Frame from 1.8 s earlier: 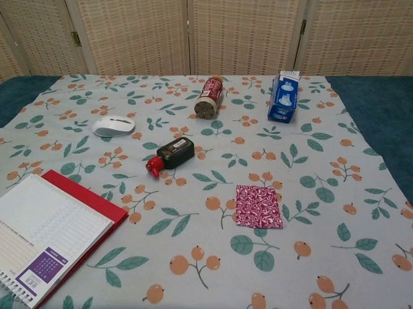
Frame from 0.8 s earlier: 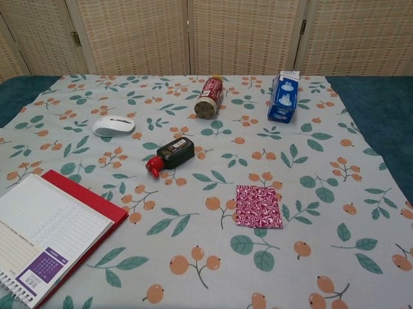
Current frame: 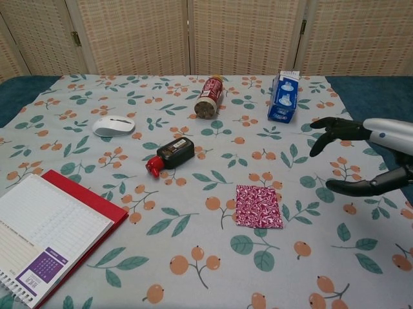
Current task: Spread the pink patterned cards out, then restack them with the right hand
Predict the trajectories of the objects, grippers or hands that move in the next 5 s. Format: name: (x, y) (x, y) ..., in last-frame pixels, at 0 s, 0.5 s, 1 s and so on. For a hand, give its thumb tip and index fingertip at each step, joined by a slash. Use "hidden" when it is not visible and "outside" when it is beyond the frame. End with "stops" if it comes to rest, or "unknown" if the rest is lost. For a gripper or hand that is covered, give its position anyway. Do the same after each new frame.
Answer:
pink patterned card: (263, 207) (263, 207) (263, 207) (270, 206) (311, 200) (329, 202) (332, 203) (332, 203) (334, 203) (336, 203) (340, 204)
pink patterned card: (257, 207) (257, 207) (257, 207) (265, 206) (279, 202) (283, 201) (283, 201) (290, 200) (297, 200) (303, 200) (303, 200)
pink patterned card: (255, 206) (255, 206) (255, 206) (261, 206) (267, 207) stops
five-fingered robot hand: (327, 184)/(312, 154) (285, 221)/(273, 190) (260, 231)/(252, 202) (266, 232)/(257, 203) (307, 230)/(297, 201) (313, 228)/(302, 197) (285, 229)/(275, 198) (288, 229)/(280, 200) (310, 227)/(301, 199) (335, 228)/(324, 200) (346, 234)/(335, 207)

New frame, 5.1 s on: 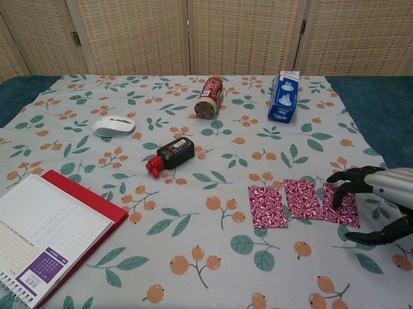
pink patterned card: (341, 205) (357, 203) stops
pink patterned card: (303, 200) (303, 200) (303, 200) (303, 200) (303, 200) (303, 200) (303, 200) (303, 200) (310, 195) (318, 190) (312, 197)
pink patterned card: (268, 207) (268, 207) (268, 207) (268, 207) (268, 207) (268, 207) (267, 206) (271, 204) (288, 190) (315, 169) (332, 174)
five-fingered robot hand: (347, 236)/(336, 208) (366, 223)/(356, 196) (336, 218)/(323, 185) (303, 218)/(289, 180) (274, 224)/(261, 182) (270, 227)/(257, 183) (268, 228)/(256, 185) (275, 226)/(260, 182) (296, 212)/(279, 168) (321, 191)/(308, 149) (339, 197)/(326, 154)

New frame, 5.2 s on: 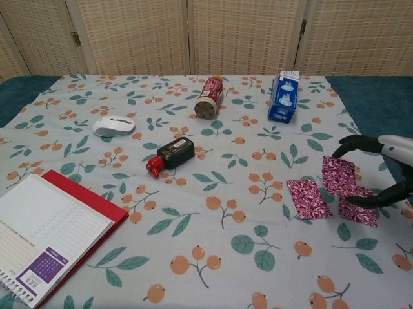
pink patterned card: (309, 200) (309, 200) (309, 200) (309, 200) (309, 200) (309, 200) (309, 200) (309, 200) (309, 199) (309, 199) (321, 185)
pink patterned card: (339, 176) (364, 200) (357, 193) (356, 192) (354, 201) stops
five-fingered robot hand: (347, 199)/(334, 156) (370, 219)/(361, 185) (361, 212)/(353, 177) (359, 212)/(350, 174) (359, 217)/(347, 173) (337, 206)/(324, 161) (313, 214)/(298, 169) (310, 220)/(295, 176) (309, 221)/(295, 178) (310, 219)/(297, 178) (325, 203)/(314, 169)

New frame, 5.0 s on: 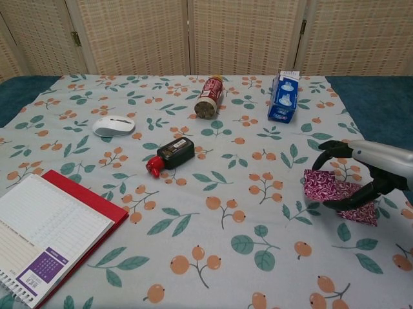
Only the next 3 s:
pink patterned card: (321, 185) (357, 194) (353, 192) (354, 192) (355, 202) stops
five-fingered robot hand: (325, 203)/(314, 169) (360, 212)/(353, 179) (356, 211)/(345, 175) (357, 212)/(347, 173) (358, 214)/(347, 173) (374, 191)/(363, 142) outside

